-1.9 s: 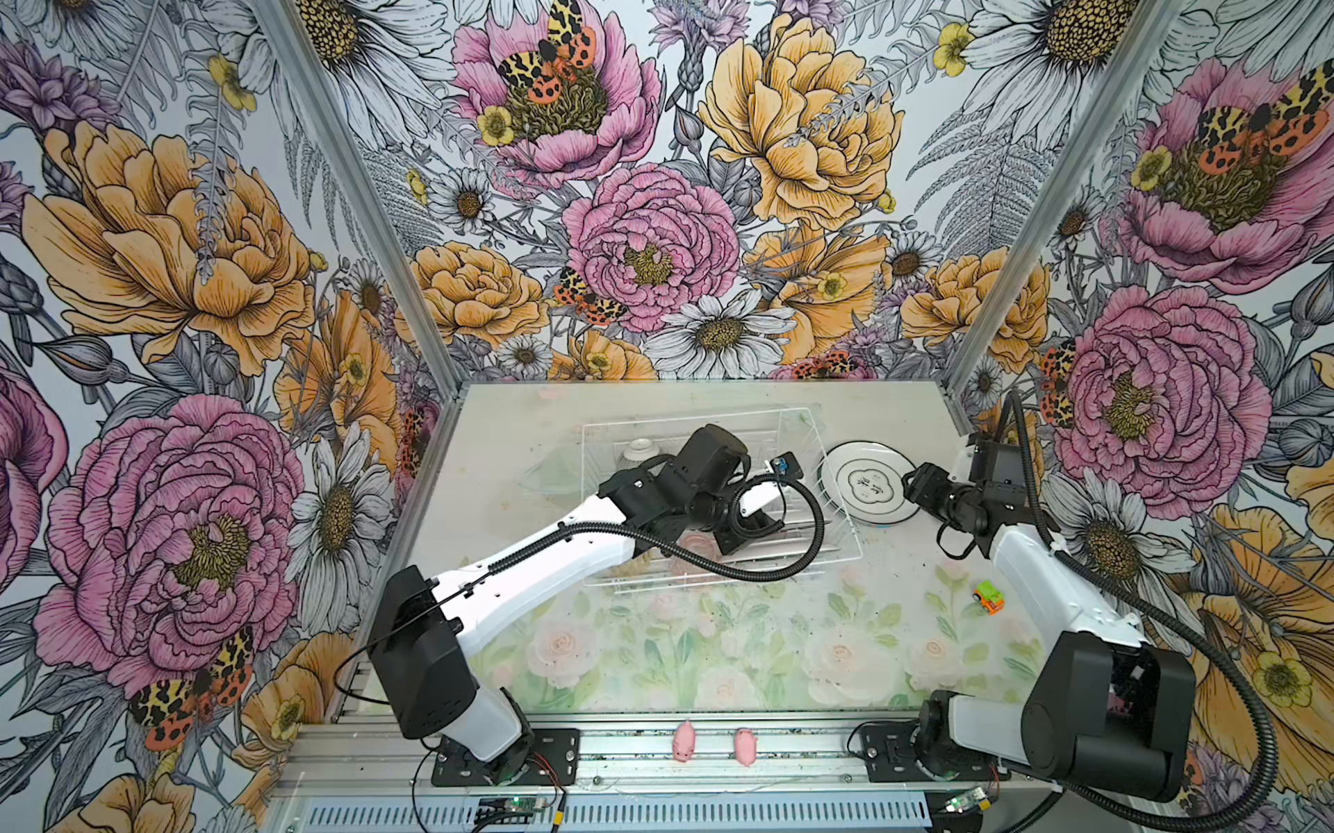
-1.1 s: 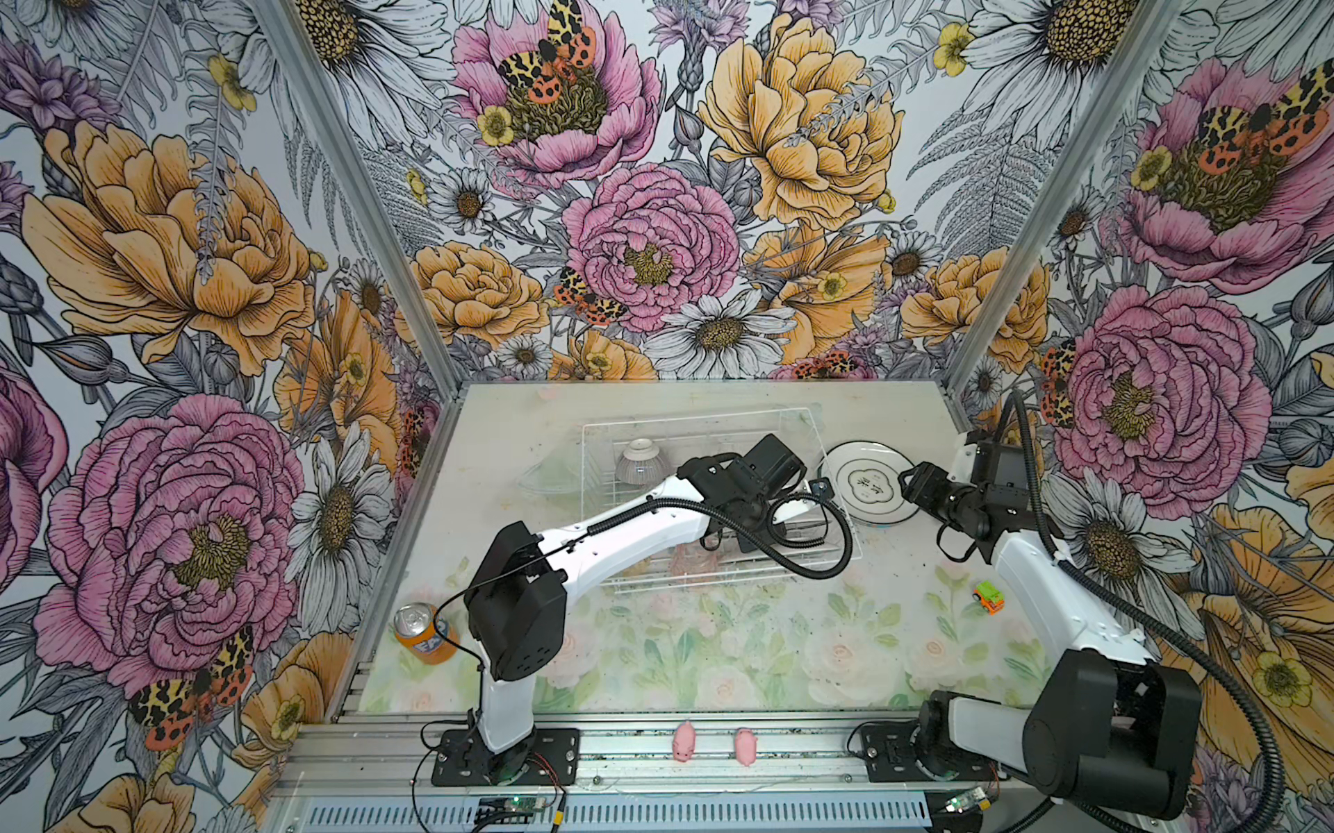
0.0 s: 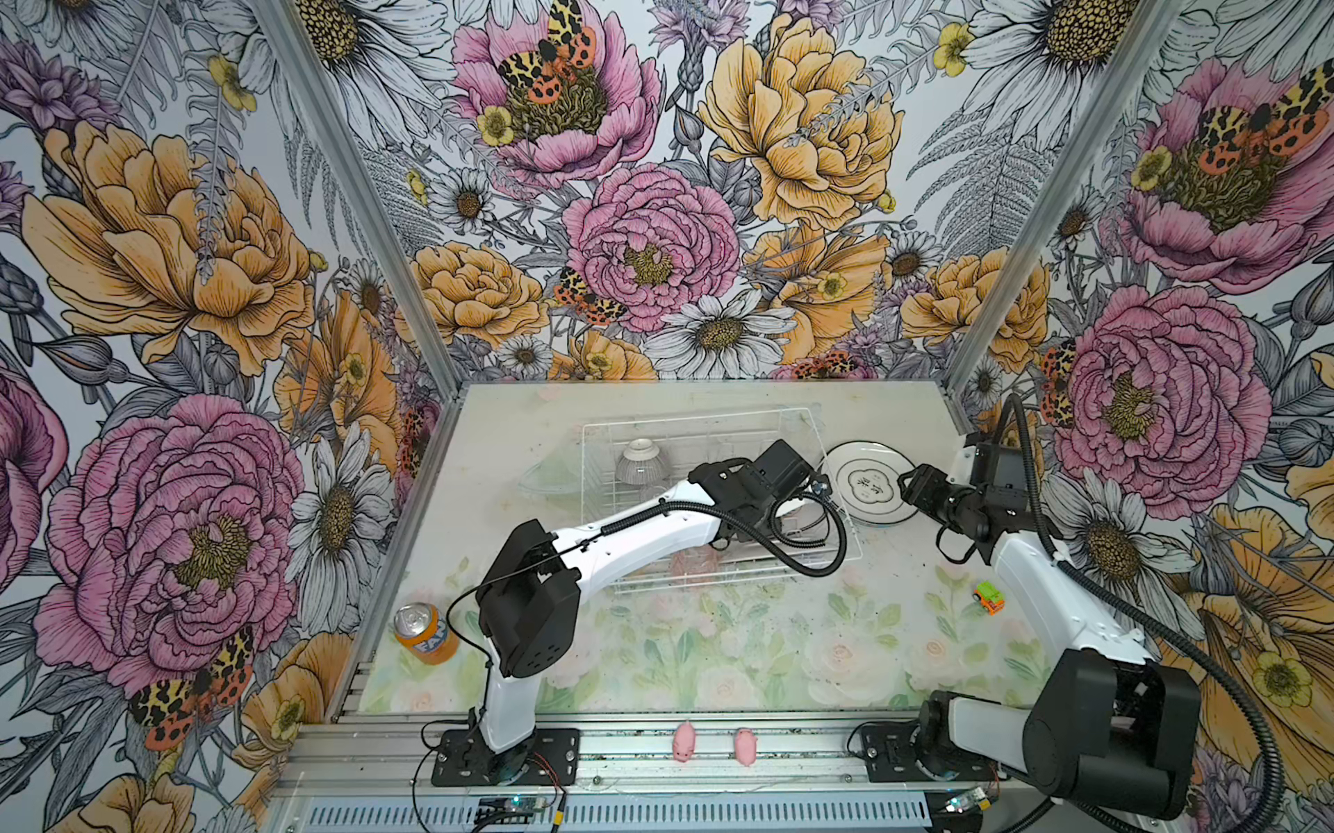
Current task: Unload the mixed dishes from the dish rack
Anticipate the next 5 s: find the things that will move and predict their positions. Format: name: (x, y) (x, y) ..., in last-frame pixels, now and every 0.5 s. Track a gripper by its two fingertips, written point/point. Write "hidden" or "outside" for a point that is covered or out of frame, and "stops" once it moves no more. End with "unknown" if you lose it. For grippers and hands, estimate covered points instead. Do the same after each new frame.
plate with orange sunburst: (771, 523) (762, 463) (767, 429) (782, 416) (794, 410) (790, 398) (796, 402) (810, 417) (851, 418) (910, 437) (913, 465)
robot's left gripper: (756, 498)/(757, 500) (739, 446)/(740, 448) (727, 431)/(729, 432) (749, 413)/(751, 414) (751, 409)/(752, 410) (739, 395)/(740, 396) (764, 414)/(765, 414) (782, 423)/(783, 423) (762, 426)/(774, 430) (725, 457)/(741, 470) (737, 481)/(752, 501)
robot's right gripper: (901, 479)/(926, 495) (901, 476)/(926, 491) (875, 458)/(894, 466) (836, 456)/(848, 456) (830, 454)/(843, 453) (829, 449)/(839, 446) (831, 431)/(837, 428) (837, 426)/(839, 426) (855, 426)/(858, 427) (937, 451)/(941, 455) (928, 484)/(931, 488)

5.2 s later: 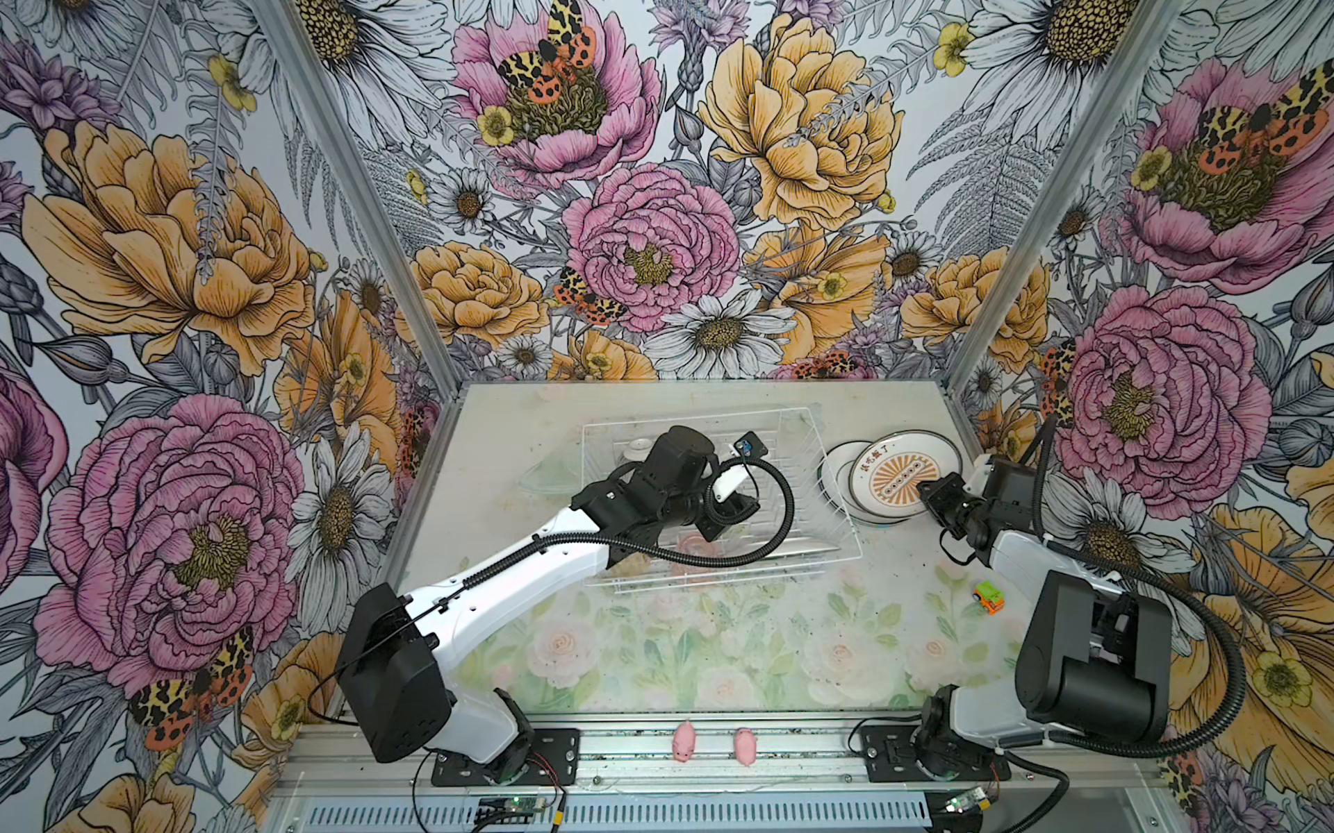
plate with orange sunburst: (905, 473) (890, 479) (886, 481) (879, 482) stops
robot's left gripper: (737, 481)/(751, 501) (737, 481)/(752, 501) (739, 481)/(753, 501) (738, 481)/(752, 501) (736, 480)/(751, 500) (750, 507)/(760, 527) (780, 539)/(786, 563) (773, 530)/(776, 546) (771, 525)/(772, 527) (765, 515)/(766, 518) (746, 470)/(747, 472)
robot's right gripper: (920, 485)/(923, 489) (906, 489)/(908, 494) (901, 489)/(905, 495) (897, 491)/(912, 509) (897, 505)/(918, 523) (908, 498)/(931, 516) (911, 488)/(935, 505) (912, 483)/(937, 500) (912, 483)/(936, 500) stops

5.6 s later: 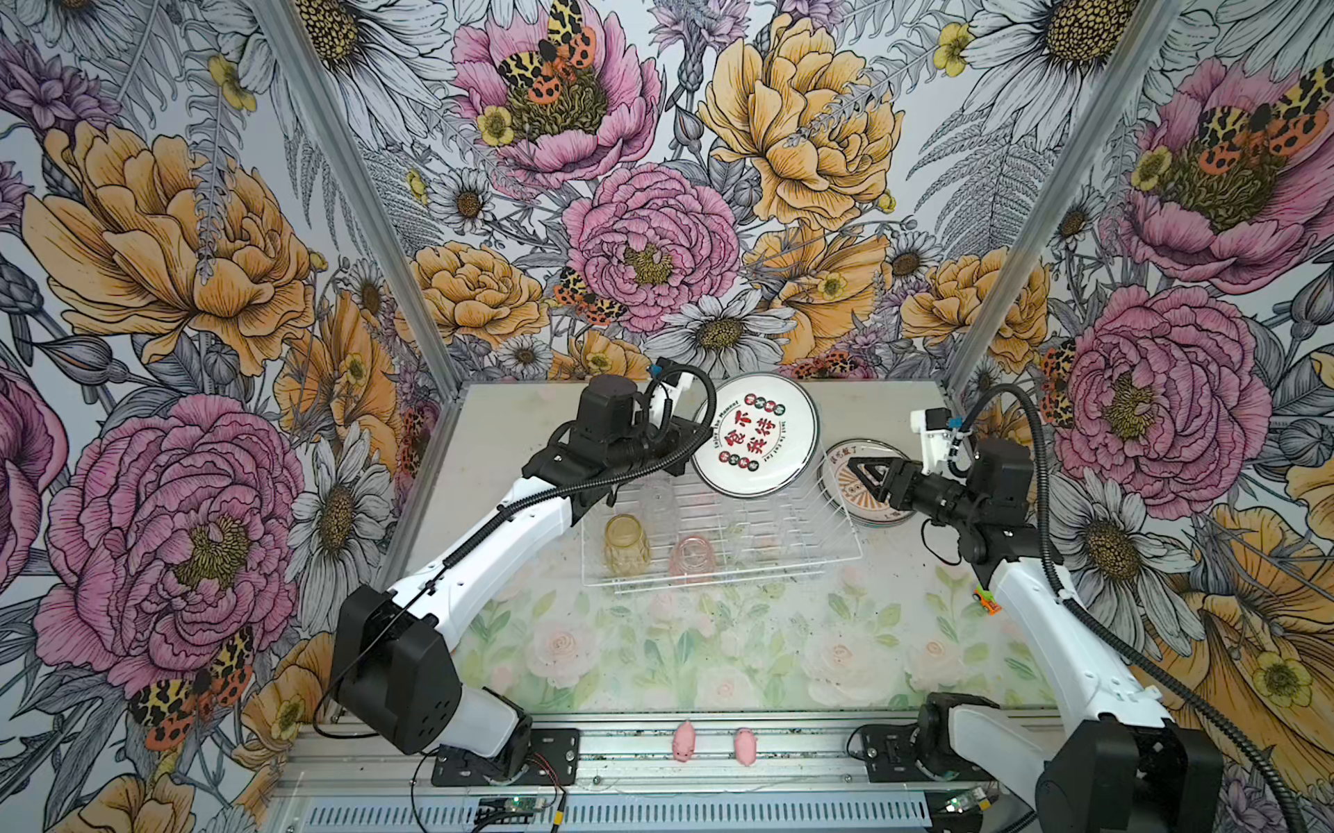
plate with red characters: (755, 435) (779, 424) (790, 424) (813, 428) (862, 430) (910, 432) (919, 458) (903, 469) (889, 475) stops
robot's left gripper: (710, 431)/(712, 432) (735, 426)/(737, 427) (748, 428)/(749, 428) (750, 425)/(756, 426) (726, 424)/(740, 428) (661, 441)/(680, 446) (581, 467)/(600, 467) (588, 469)/(606, 468) stops
robot's right gripper: (850, 461)/(865, 464) (818, 453)/(827, 452) (816, 443)/(821, 443) (817, 439)/(818, 439) (824, 435)/(825, 436) (912, 431)/(914, 432) (936, 478)/(938, 481) (919, 488)/(920, 491) (901, 494)/(902, 496) (898, 494)/(900, 499) (898, 495)/(906, 507)

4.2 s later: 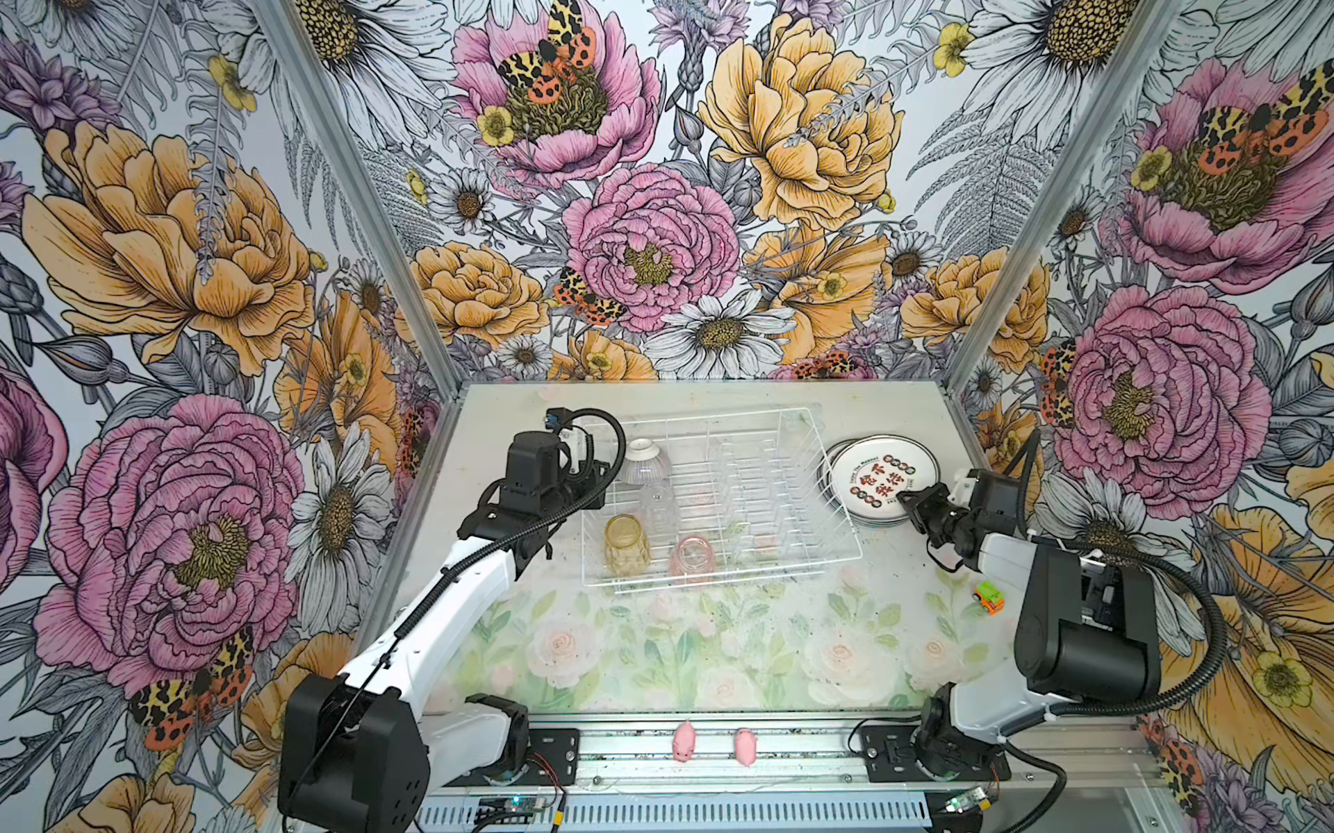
robot's left gripper: (590, 468)/(608, 468) (591, 467)/(609, 467) (591, 468)/(609, 467) (587, 468)/(605, 467) (576, 474)/(591, 472) (582, 496)/(591, 495) (587, 496)/(595, 495) (594, 490)/(602, 489) (577, 473)/(590, 472) (563, 495)/(580, 493) (576, 502)/(590, 500)
robot's right gripper: (899, 495)/(901, 498) (895, 499)/(899, 507) (897, 497)/(908, 512) (897, 506)/(913, 523) (908, 484)/(925, 497) (839, 478)/(856, 485) (831, 488)/(846, 494) (827, 494)/(837, 497) stops

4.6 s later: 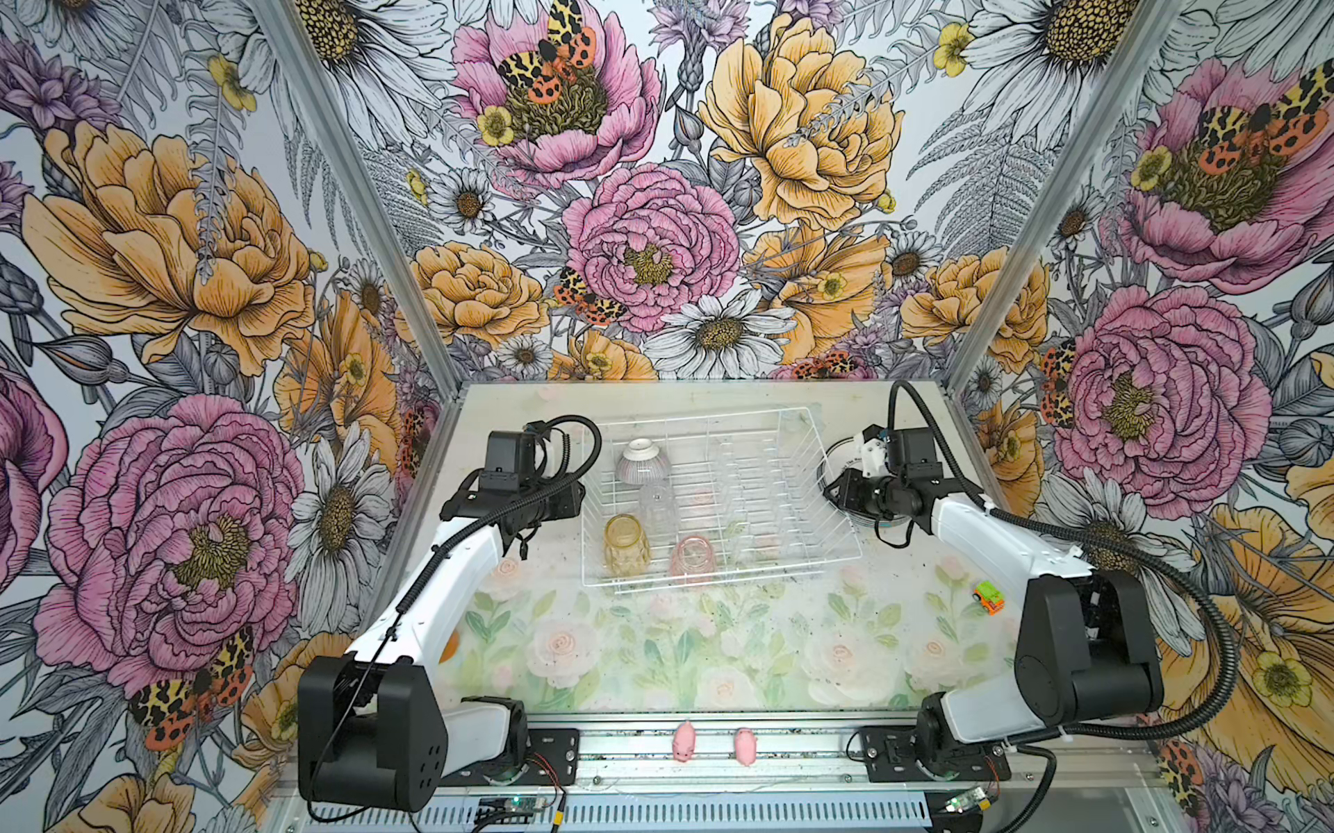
white wire dish rack: (715, 498) (712, 497) (710, 496) (707, 492) (705, 485) (707, 477) stops
yellow glass: (625, 544) (623, 542) (621, 540) (618, 534) (618, 522) (620, 514) stops
pink glass: (694, 554) (691, 554) (688, 554) (684, 550) (682, 541) (684, 532) stops
clear glass: (657, 506) (654, 505) (652, 504) (651, 499) (653, 489) (654, 481) stops
robot's left gripper: (566, 494)/(584, 492) (578, 504)/(590, 502) (583, 501)/(590, 500) (588, 480)/(594, 479) (592, 471)/(597, 470) (595, 462)/(600, 461) (595, 457)/(604, 456) (571, 432)/(591, 432) (595, 469)/(631, 476) (608, 496)/(647, 503) (607, 496)/(646, 504)
robot's right gripper: (824, 492)/(834, 495) (824, 492)/(834, 495) (821, 489)/(829, 492) (820, 488)/(828, 490) (820, 482)/(826, 484) (821, 474)/(823, 474) (818, 463)/(824, 465) (831, 447)/(859, 453) stops

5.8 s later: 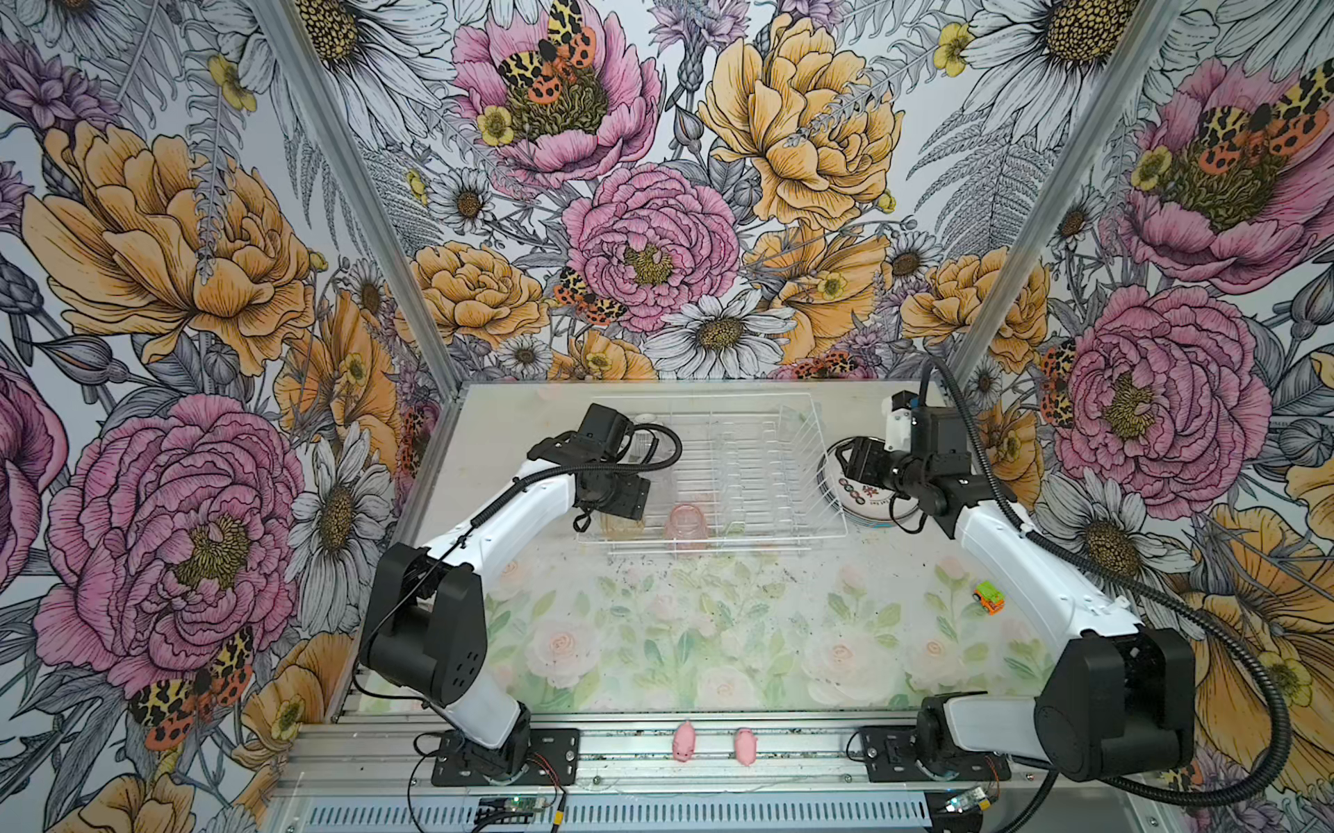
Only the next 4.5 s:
yellow glass: (621, 510) (621, 510) (621, 510) (621, 509) (621, 495) (646, 470) (671, 444) (690, 437) (698, 437) (713, 433)
robot's left gripper: (600, 495)/(641, 504) (602, 497)/(642, 506) (605, 498)/(642, 508) (604, 497)/(639, 506) (598, 480)/(634, 485) (622, 459)/(651, 460) (653, 434)/(672, 434) (677, 430)/(693, 430) (685, 429)/(699, 429) (699, 427)/(710, 426)
robot's right gripper: (837, 452)/(866, 459) (835, 455)/(863, 463) (833, 459)/(861, 467) (831, 460)/(858, 468) (804, 465)/(827, 470) (762, 470)/(771, 468) (733, 466)/(736, 464) (723, 453)/(724, 449) (720, 453)/(722, 449) (715, 442)/(715, 440)

